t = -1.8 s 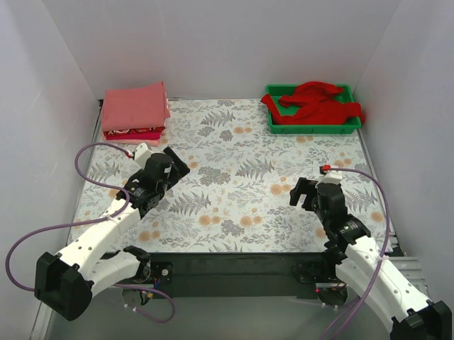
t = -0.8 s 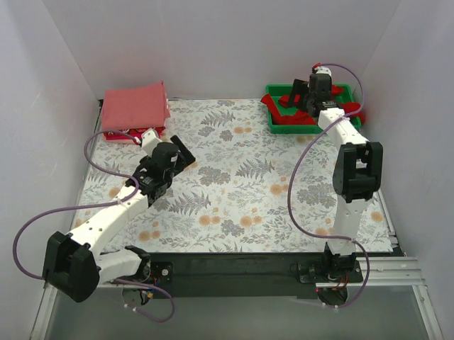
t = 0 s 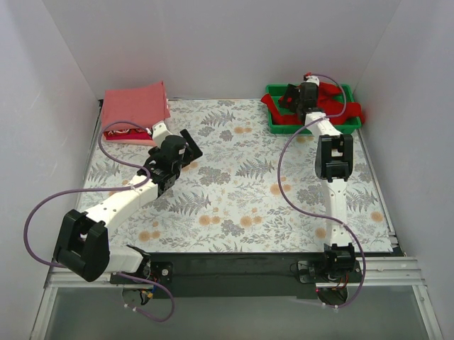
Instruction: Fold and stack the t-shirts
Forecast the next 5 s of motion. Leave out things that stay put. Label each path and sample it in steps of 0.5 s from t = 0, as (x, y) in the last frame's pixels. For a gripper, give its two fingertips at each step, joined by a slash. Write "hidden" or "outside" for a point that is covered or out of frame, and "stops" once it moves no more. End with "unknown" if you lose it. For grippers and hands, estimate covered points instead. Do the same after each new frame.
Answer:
red t-shirt: (314, 106) (314, 108) (314, 108) (300, 97) (259, 116) (241, 163) (245, 206) stops
robot's left gripper: (175, 158)/(196, 146) (175, 158)/(197, 146) (177, 159)/(199, 147) (175, 160)/(195, 148) (170, 167)/(189, 153) (173, 190)/(192, 175) (167, 215)/(186, 197) (158, 229)/(171, 214) (163, 226)/(172, 216) (167, 217)/(168, 216) (164, 202)/(165, 201)
robot's right gripper: (282, 102)/(300, 107) (285, 99)/(290, 102) (291, 93)/(291, 93) (280, 40)/(280, 40) (238, 28)/(238, 28) (275, 124)/(275, 124) (301, 161)/(301, 161) (308, 164)/(308, 164) stops

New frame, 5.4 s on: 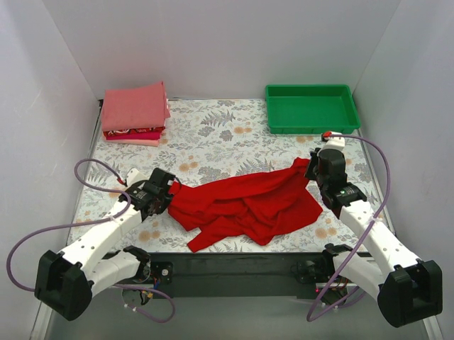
red t-shirt: (245, 205) (245, 205) (245, 205) (235, 174) (228, 148) (231, 148) (238, 156) (244, 164) stops
robot's left gripper: (164, 201)/(165, 200) (164, 211)/(167, 208) (168, 201)/(169, 200) (145, 124)/(146, 123) (55, 75)/(55, 74) (12, 66)/(12, 66) (160, 128)/(179, 117) (167, 138)/(187, 125) (182, 186)/(202, 173) (182, 238)/(200, 228) (190, 235)/(200, 229)
robot's right gripper: (310, 163)/(310, 163) (311, 166)/(311, 166) (311, 166)/(311, 166) (325, 126)/(325, 126) (376, 109)/(376, 109) (375, 130)/(375, 130) (305, 153)/(328, 160) (303, 153)/(327, 159) (303, 170)/(326, 176) (304, 173)/(326, 180) (303, 175)/(326, 182)

